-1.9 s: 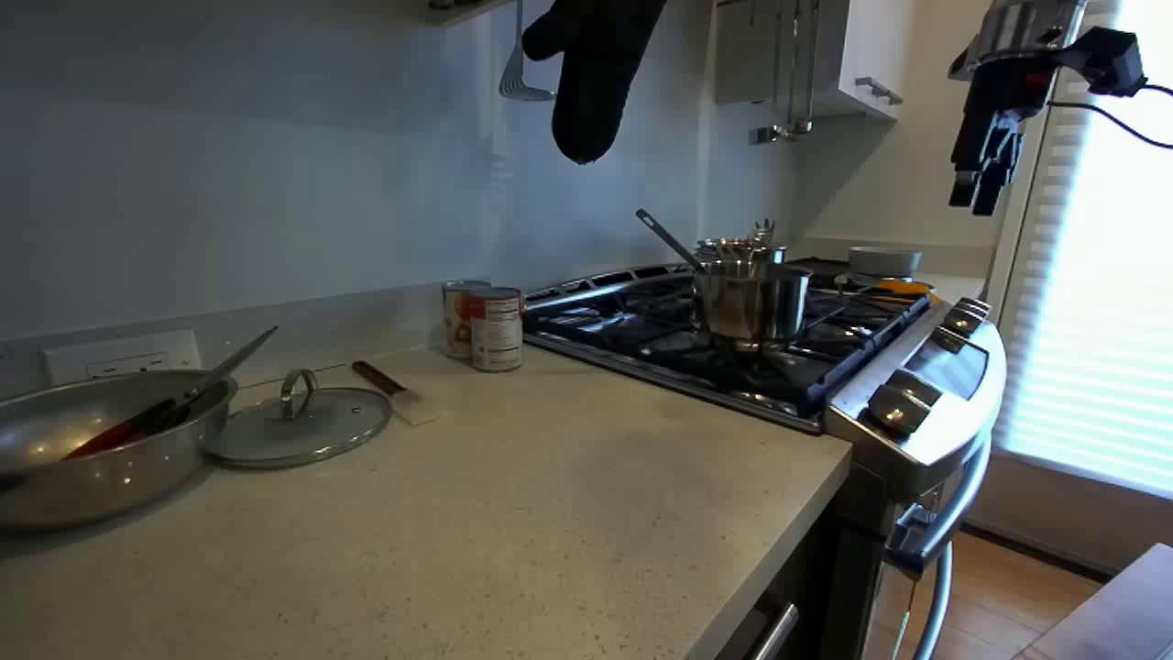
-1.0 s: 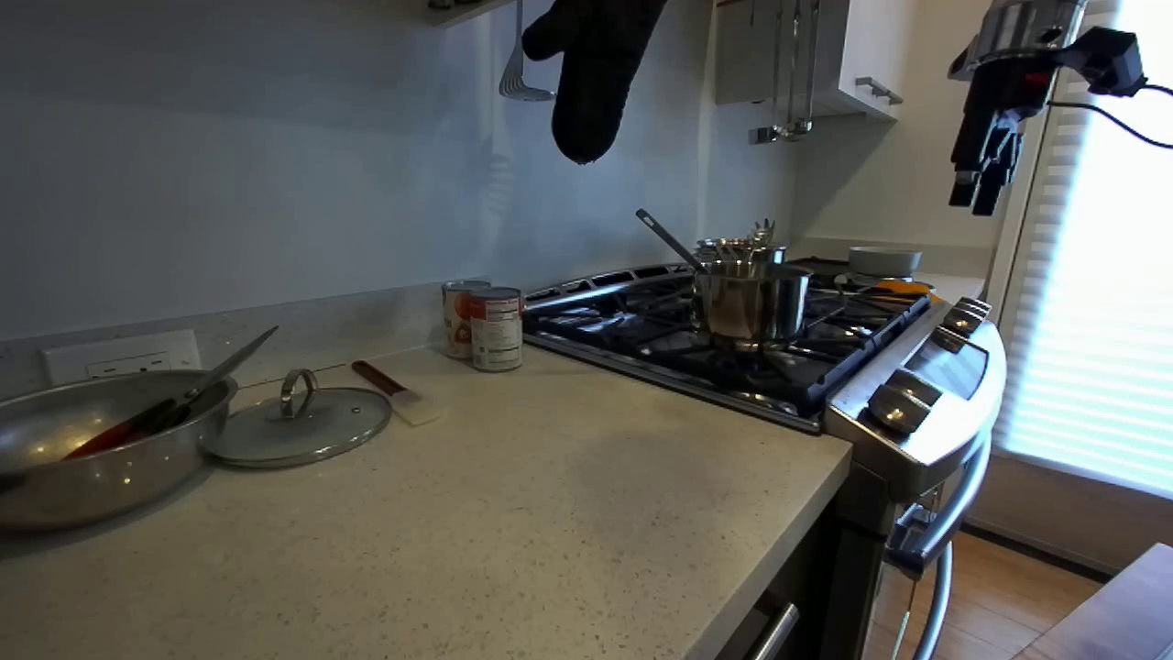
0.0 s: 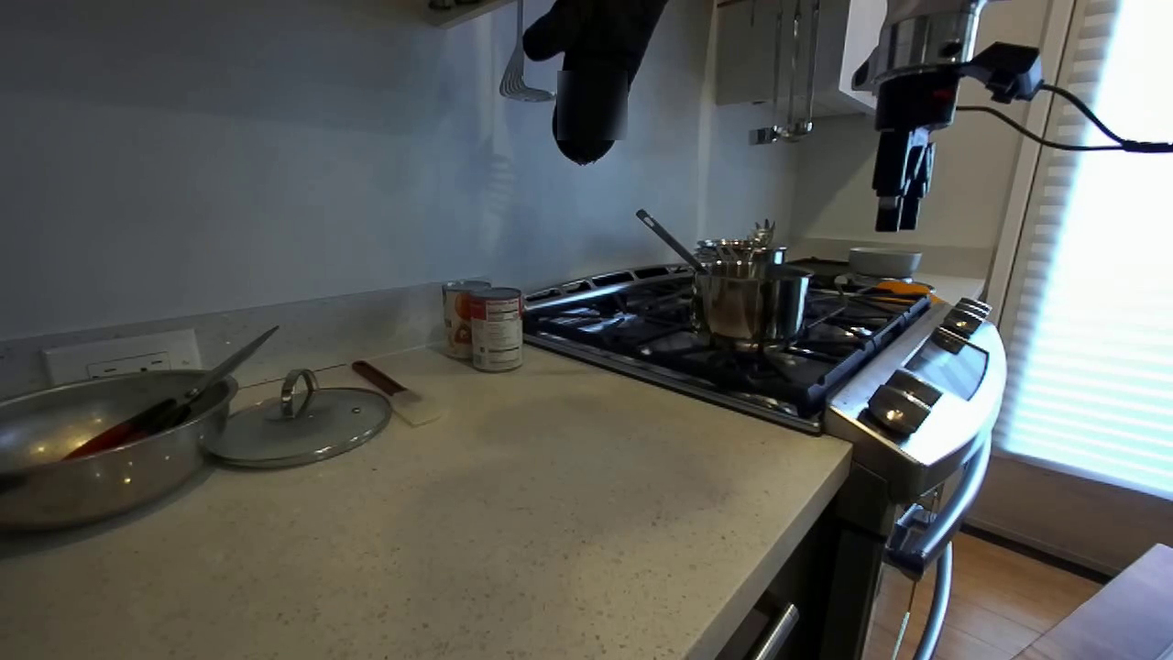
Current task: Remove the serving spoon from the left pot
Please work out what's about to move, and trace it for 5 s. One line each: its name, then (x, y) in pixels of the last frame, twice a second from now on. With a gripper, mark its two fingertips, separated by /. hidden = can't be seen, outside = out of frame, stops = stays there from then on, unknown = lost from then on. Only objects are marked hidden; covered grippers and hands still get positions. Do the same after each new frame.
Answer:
gripper: (906, 230)/(889, 233) (855, 229)/(834, 242) (852, 229)/(831, 243) (777, 221)/(766, 247) (721, 206)/(715, 247) (706, 202)/(697, 250) (706, 199)/(697, 247) (692, 193)/(681, 244) (673, 205)/(656, 255) (661, 218)/(647, 250) (660, 216)/(646, 242)

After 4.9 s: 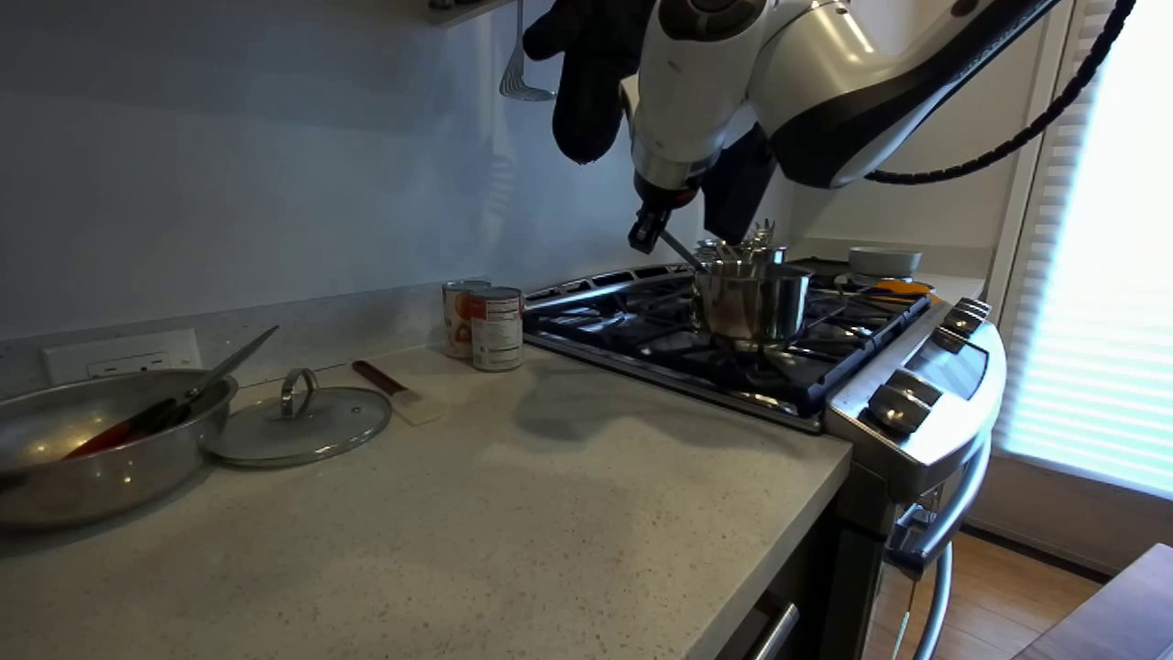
metal serving ladle: (711, 275) (711, 275) (716, 272) (716, 256) (711, 233) (681, 172) (588, 177) (498, 232) (455, 245) (422, 255) (375, 271)
gripper: (661, 215)/(646, 244) (660, 216)/(650, 233) (654, 221)/(653, 224) (652, 215)/(651, 217) (641, 184)/(640, 186) (606, 127)/(605, 130) (514, 138)/(514, 141) (424, 209)/(424, 212) (379, 231)/(380, 235) (373, 234)/(374, 238) (298, 264)/(300, 267)

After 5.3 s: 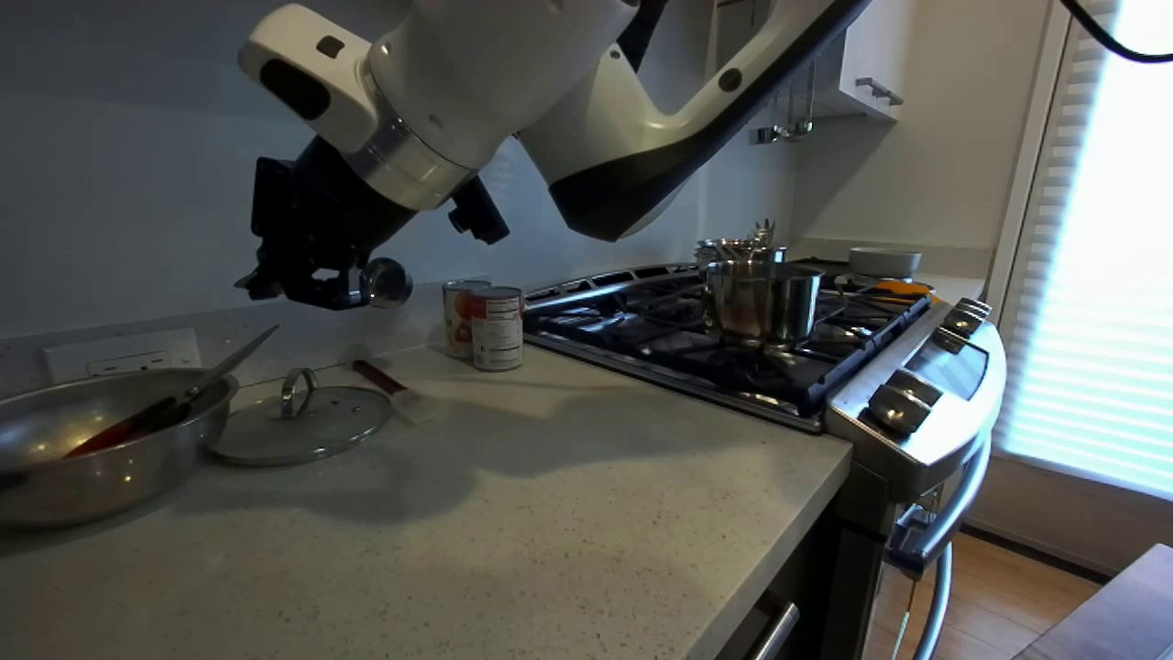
metal serving ladle: (328, 286) (245, 290) (112, 293) (33, 334) (28, 374) (23, 414) (22, 432) (25, 440) stops
gripper: (258, 286)/(260, 290) (176, 296)/(180, 300) outside outside outside outside outside outside outside outside outside

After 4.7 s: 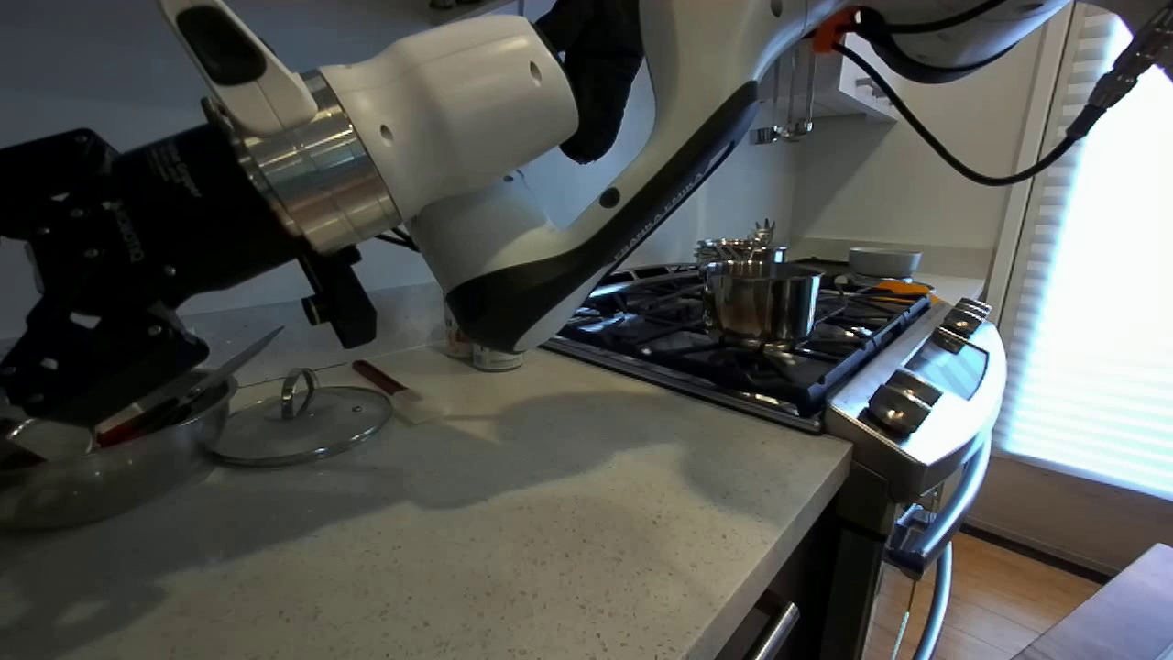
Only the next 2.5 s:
gripper: outside outside (123, 316)/(135, 424) (329, 298)/(356, 379) (401, 232)/(411, 291) (360, 126)/(343, 169)

